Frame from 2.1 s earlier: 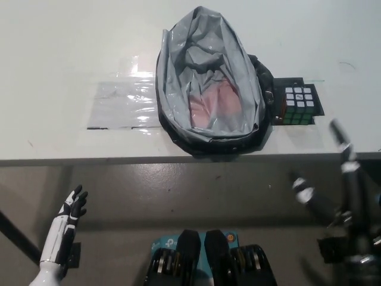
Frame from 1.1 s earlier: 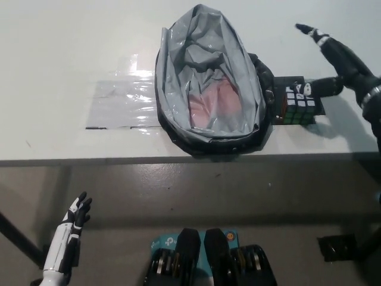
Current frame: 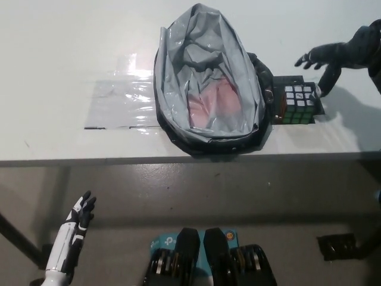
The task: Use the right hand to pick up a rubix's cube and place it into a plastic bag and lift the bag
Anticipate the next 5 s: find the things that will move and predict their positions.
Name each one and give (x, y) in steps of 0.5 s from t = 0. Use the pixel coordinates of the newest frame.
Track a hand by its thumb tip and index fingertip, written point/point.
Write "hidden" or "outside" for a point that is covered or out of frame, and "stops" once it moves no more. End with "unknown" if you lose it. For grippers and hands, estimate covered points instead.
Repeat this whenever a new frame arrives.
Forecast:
Rubik's cube: (298, 105) (298, 105) (298, 105) (298, 105) (298, 105) (297, 105) (295, 109) (310, 119) (312, 123) stops
left robot hand: (88, 208)/(89, 191) (88, 208)/(90, 191) (88, 208)/(90, 190) (86, 206)/(90, 188) (86, 204)/(90, 184) (86, 202)/(90, 181) (86, 201)/(91, 179) (86, 199)/(91, 177) stops
right robot hand: (310, 98)/(295, 65) (308, 106)/(289, 73) (309, 111)/(288, 79) (310, 116)/(290, 84) (307, 121)/(290, 85) (301, 123)/(287, 87) (284, 113)/(283, 88) (289, 106)/(289, 92) (292, 93)/(293, 81) (286, 74)/(286, 39) (282, 103)/(288, 45)

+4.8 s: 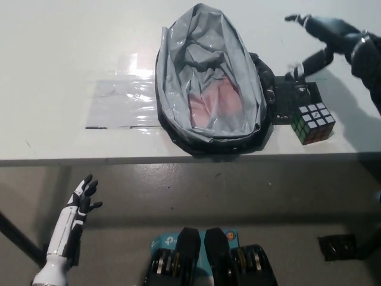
Rubik's cube: (313, 123) (313, 123) (313, 123) (313, 123) (313, 123) (312, 122) (316, 119) (316, 111) (313, 107) (324, 102) (335, 89)
left robot hand: (86, 197)/(91, 175) (86, 198)/(90, 176) (83, 199)/(88, 177) (82, 199)/(86, 178) (81, 198)/(85, 177) (79, 198)/(84, 175) (78, 197)/(83, 174) (77, 195)/(82, 172) stops
right robot hand: (286, 77)/(285, 19) (276, 142)/(292, 85) (286, 129)/(317, 68) (290, 120)/(331, 62) (279, 116)/(323, 71) (282, 119)/(327, 80) (297, 118)/(335, 83) (305, 104)/(326, 86) (307, 95)/(318, 87) (327, 81)/(343, 79) (350, 70)/(356, 75)

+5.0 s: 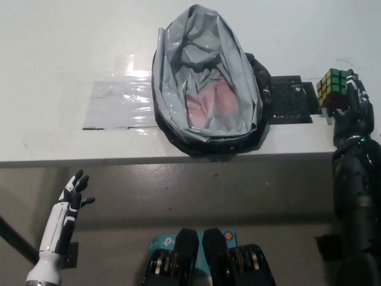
Rubik's cube: (335, 89) (310, 45) hidden (211, 27) (217, 79) (222, 76) (223, 76) (223, 76) (223, 76) (225, 75) (228, 75)
grey and black plastic bag: (213, 85) (213, 85) (213, 85) (213, 85) (223, 85) (227, 82) (227, 82) (227, 82) (227, 82) (229, 82) (233, 82)
right robot hand: (350, 70)/(356, 75) (331, 28)/(332, 27) outside (222, 3)/(229, 4) (213, 61)/(225, 56) (201, 67)/(227, 25) (159, 11)/(199, 4) (200, 18)/(232, 0) (224, 51)/(250, 3) (235, 78)/(258, 30) (253, 85)/(273, 49)

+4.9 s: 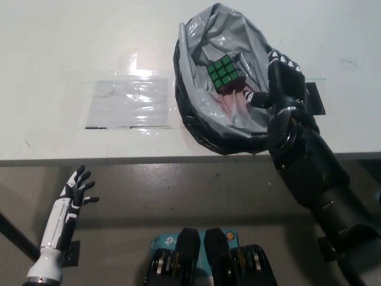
Rubik's cube: (226, 74) (232, 76) (246, 81) hidden (249, 81) stops
grey and black plastic bag: (232, 82) (236, 82) (246, 69) (251, 59) (244, 68) (238, 82) stops
left robot hand: (79, 189)/(83, 166) (79, 189)/(83, 166) (79, 189)/(83, 166) (80, 190)/(84, 166) (80, 190)/(84, 167) (80, 191)/(84, 167) (80, 190)/(84, 166) (83, 178)/(87, 154) (88, 158)/(93, 134) (93, 152)/(98, 127) (96, 184)/(102, 159)
right robot hand: (244, 94)/(268, 50) (278, 63)/(284, 46) (289, 22)/(298, 10) (309, 25)/(328, 10) outside outside outside outside (345, 83)/(380, 24) (314, 134)/(362, 64) (283, 211)/(325, 144)

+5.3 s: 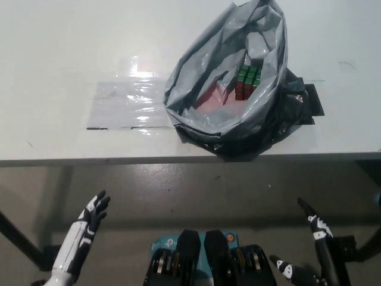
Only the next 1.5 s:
right robot hand: (271, 257)/(299, 198) (267, 264)/(295, 204) (263, 270)/(290, 209) (257, 274)/(283, 211)

